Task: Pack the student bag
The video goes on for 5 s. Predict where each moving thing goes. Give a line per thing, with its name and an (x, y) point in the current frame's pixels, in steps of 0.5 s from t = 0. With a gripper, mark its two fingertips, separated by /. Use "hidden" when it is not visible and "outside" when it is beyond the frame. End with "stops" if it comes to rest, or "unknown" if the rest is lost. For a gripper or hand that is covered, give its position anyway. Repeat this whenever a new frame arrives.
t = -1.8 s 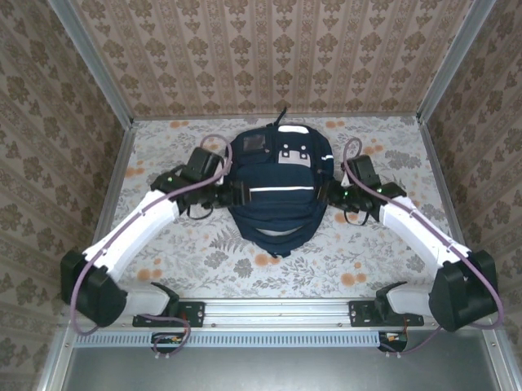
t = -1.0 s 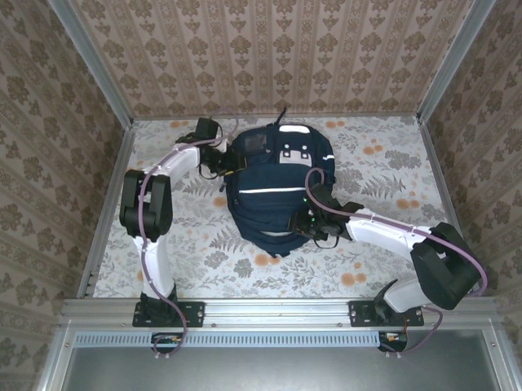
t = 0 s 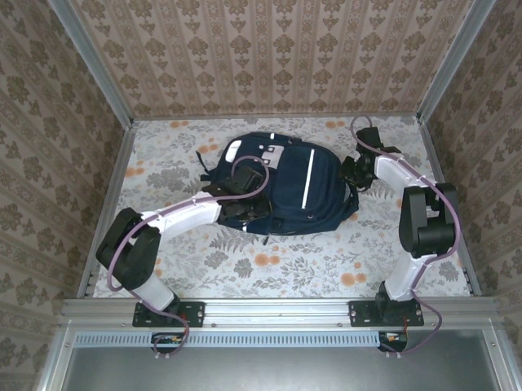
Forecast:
navy blue backpack: (281, 184) (281, 184) (281, 184) (281, 184) (281, 184) (281, 184) (281, 184) (280, 183) (267, 183) (245, 182) (238, 179)
robot's left gripper: (263, 212)/(267, 210) (239, 225)/(251, 220) (217, 222)/(234, 211) (194, 225)/(216, 209) (195, 228)/(216, 212) (199, 230)/(219, 214) (227, 235)/(242, 221) (241, 230)/(248, 224) (221, 216)/(221, 216) (190, 209)/(190, 209) (192, 205)/(204, 195)
robot's right gripper: (340, 177)/(349, 181) (335, 184)/(345, 187) (286, 233)/(298, 232) (260, 241)/(271, 241) (264, 243)/(274, 243) (270, 238)/(270, 238) (269, 236)/(270, 236) (269, 235)/(269, 235) (275, 234)/(276, 234) (291, 224)/(291, 224) (275, 228)/(276, 228)

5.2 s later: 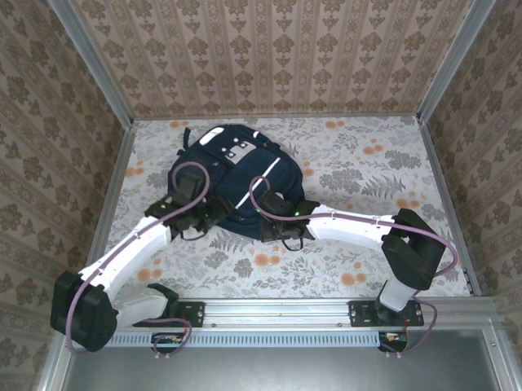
navy blue backpack: (237, 179) (237, 179) (232, 181) (228, 183) (226, 185) (224, 186) (224, 186) (220, 187) (210, 190) (208, 188) (214, 189)
robot's left gripper: (216, 218)/(228, 208) (243, 235)/(255, 224) (245, 226)/(245, 226) (201, 225)/(201, 225) (161, 211)/(161, 211) (199, 225)/(205, 218) (218, 237)/(231, 221) (210, 229)/(210, 228) (182, 232)/(182, 232) (183, 231)/(184, 229) (207, 234)/(218, 224)
robot's right gripper: (268, 230)/(268, 230) (265, 232)/(266, 232) (270, 229)/(271, 229) (286, 211)/(286, 211) (249, 238)/(249, 237) (242, 239)/(242, 238) (242, 238)/(242, 238) (245, 232)/(245, 232) (263, 207)/(264, 207) (263, 192)/(264, 192) (271, 191)/(271, 191)

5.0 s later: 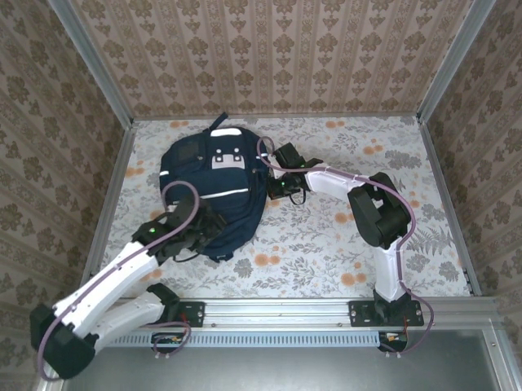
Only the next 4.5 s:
navy blue backpack: (214, 189) (215, 189) (214, 187) (212, 187) (227, 180) stops
robot's left gripper: (208, 234)/(219, 224) (227, 235)/(241, 215) (220, 227)/(220, 227) (210, 226)/(210, 226) (251, 213)/(255, 208) (216, 189)/(244, 176) (133, 211)/(162, 200) (144, 198)/(173, 191) (151, 185)/(181, 183) (152, 184)/(180, 182)
robot's right gripper: (271, 191)/(271, 191) (270, 191)/(271, 191) (269, 194)/(270, 194) (269, 191)/(269, 191) (299, 166)/(311, 166) (333, 164)/(362, 168) (345, 182)/(376, 183) (348, 182)/(377, 182) stops

